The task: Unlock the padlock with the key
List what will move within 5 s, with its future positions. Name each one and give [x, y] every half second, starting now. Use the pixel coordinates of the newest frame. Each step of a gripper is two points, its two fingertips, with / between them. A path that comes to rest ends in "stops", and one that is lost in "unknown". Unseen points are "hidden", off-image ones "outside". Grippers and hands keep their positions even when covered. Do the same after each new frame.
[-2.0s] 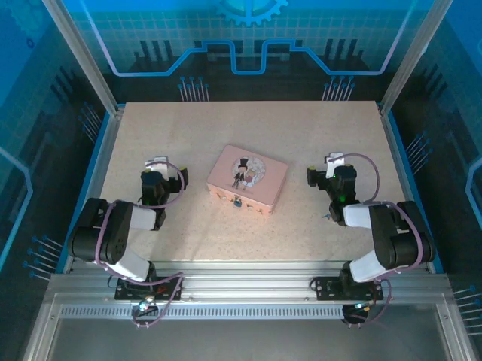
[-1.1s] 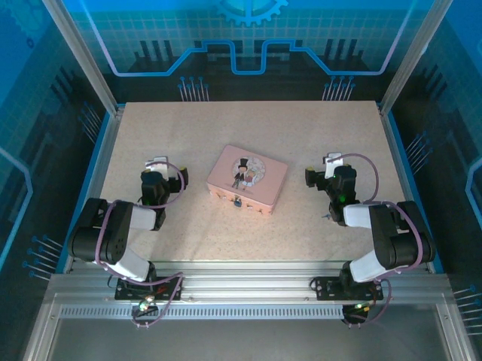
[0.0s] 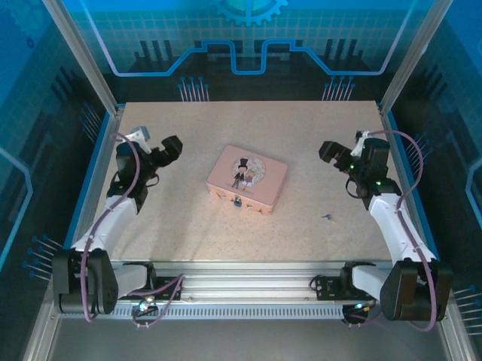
pink tin box: [248, 179] [248, 179] [251, 181] [249, 176] [248, 166] stops
small blue padlock: [237, 202] [237, 202] [244, 205] [246, 200] [248, 189] stops
robot's left gripper: [157, 149]/[176, 139] [198, 162]/[210, 153] [217, 171]/[228, 164] [216, 180]/[226, 173] [215, 167]/[225, 160] [215, 168]/[227, 159] [206, 174]/[220, 166] [228, 205]/[243, 204] [250, 218]/[265, 219] stops
robot's right gripper: [325, 146]/[346, 157] [295, 183]/[313, 193] [279, 192]/[296, 202] [270, 176]/[284, 184] [266, 159]/[280, 166] [267, 159]/[283, 167] [290, 164]/[309, 170] [325, 197]/[340, 203] [324, 212]/[334, 216] [326, 215]/[332, 217] [327, 214]/[328, 214]

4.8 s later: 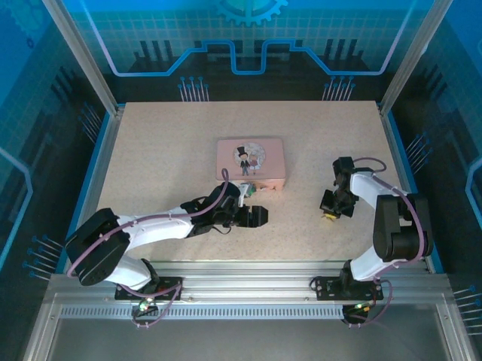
small silver keys on ring: [328, 217] [318, 196] [303, 177] [276, 170] [265, 175] [262, 178] [258, 179] [250, 181] [247, 185] [253, 187] [254, 186]
robot's left gripper: [253, 216]/[268, 217] [253, 215]/[267, 216] [246, 194]/[258, 193] [248, 178]/[257, 177] [255, 176]/[260, 175] [257, 177]/[259, 177] [257, 176]/[257, 176] [241, 180]/[242, 180] [242, 183]/[243, 183] [247, 185]/[247, 185] [248, 185]/[249, 185]
robot's right gripper: [328, 215]/[329, 215] [326, 200]/[326, 200] [306, 175]/[307, 175] [277, 169]/[278, 170] [267, 175]/[267, 175] [265, 176]/[265, 176] [263, 176]/[271, 178] [282, 174]/[293, 177] [273, 173]/[278, 174] [260, 179]/[262, 177] [256, 184]/[257, 182]

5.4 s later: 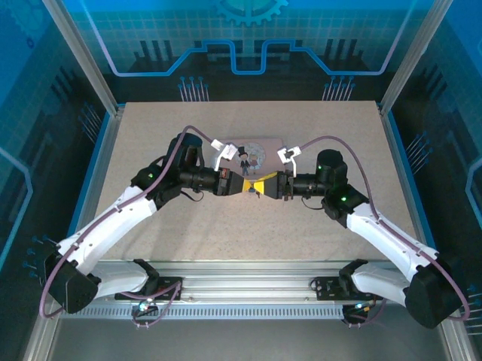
small silver keys on ring: [255, 188] [253, 187] [253, 187] [256, 165] [253, 157] [253, 157] [252, 157] [254, 158] [268, 159] [286, 160] [291, 173]
robot's left gripper: [249, 185]/[249, 185] [249, 185]/[249, 185] [233, 179]/[248, 181] [234, 162]/[242, 159] [248, 150]/[252, 148] [254, 152]/[255, 151] [254, 152]/[254, 152] [254, 153]/[255, 153] [235, 166]/[247, 164] [230, 169]/[252, 164] [251, 132]/[273, 129]
robot's right gripper: [256, 185]/[257, 183] [256, 185]/[256, 185] [258, 186]/[258, 186] [261, 165]/[261, 165] [257, 157]/[257, 157] [257, 157]/[258, 157] [258, 158]/[259, 158] [258, 158]/[259, 158] [277, 154]/[277, 154] [291, 161]/[291, 161] [295, 173]/[295, 173]

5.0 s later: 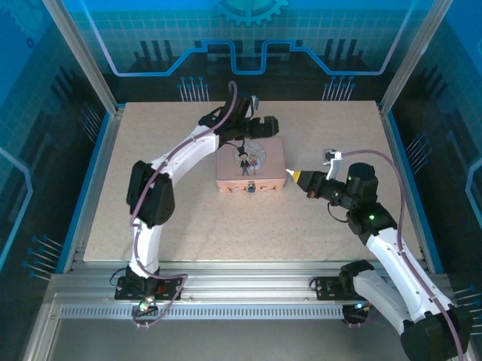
pink tin box: [251, 165] [251, 165] [252, 165] [252, 166] [252, 169] [252, 172] [252, 174] [252, 174] [253, 173] [250, 173] [246, 173]
small silver keys on ring: [291, 173] [295, 178] [296, 181] [296, 182] [296, 183] [295, 184] [297, 179] [302, 165] hidden hidden hidden
robot's left gripper: [251, 132]/[274, 128] [256, 135]/[276, 132] [261, 138]/[278, 136] [261, 138]/[279, 136] [259, 131]/[279, 129] [259, 137]/[276, 137] [251, 141]/[270, 141] [237, 185]/[255, 185] [235, 196]/[251, 195] [239, 203]/[254, 201] [244, 200]/[259, 199]
robot's right gripper: [295, 173]/[295, 173] [300, 178]/[300, 179] [300, 181]/[300, 181] [300, 182]/[301, 182] [301, 183]/[301, 183] [300, 183]/[300, 183] [299, 179]/[300, 179] [304, 165]/[304, 165] [296, 167]/[296, 167] [288, 172]/[288, 172] [284, 174]/[285, 174]

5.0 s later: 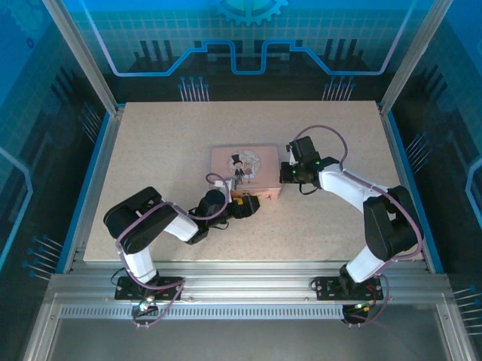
pink tin box: [246, 173] [244, 173] [243, 174] [241, 172] [239, 170] [239, 169] [239, 168] stops
robot's left gripper: [244, 200]/[259, 199] [241, 199]/[258, 201] [246, 201]/[257, 203] [248, 200]/[260, 201] [237, 199]/[250, 198] [232, 196]/[246, 195] [234, 193]/[250, 194] [238, 193]/[249, 194] [238, 193]/[249, 194] [238, 190]/[253, 191] [239, 193]/[249, 194]

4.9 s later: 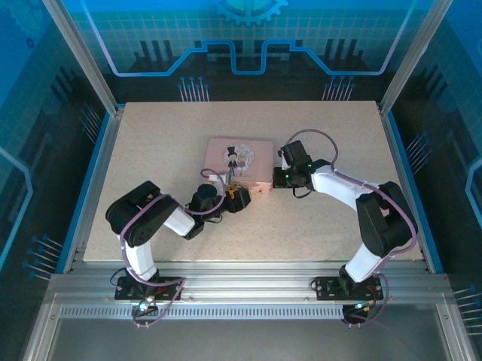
small silver keys on ring: hidden hidden hidden hidden hidden hidden hidden hidden [283, 194] [277, 194] [271, 194]
robot's left gripper: [240, 193]/[250, 193] [239, 192]/[250, 192] [241, 191]/[252, 191] [243, 190]/[250, 190] [240, 192]/[244, 192] [240, 194]/[241, 193] [243, 195]/[244, 195] [245, 194]/[246, 193] [248, 192]/[249, 191] stops
robot's right gripper: [277, 180]/[277, 180] [277, 180]/[277, 180] [276, 180]/[277, 180] [276, 180]/[277, 180] [276, 180]/[277, 180] [277, 181]/[277, 181] [282, 184]/[282, 184] [290, 186]/[290, 186] [285, 194]/[285, 194] [278, 194]/[278, 194] [271, 193]/[272, 193]

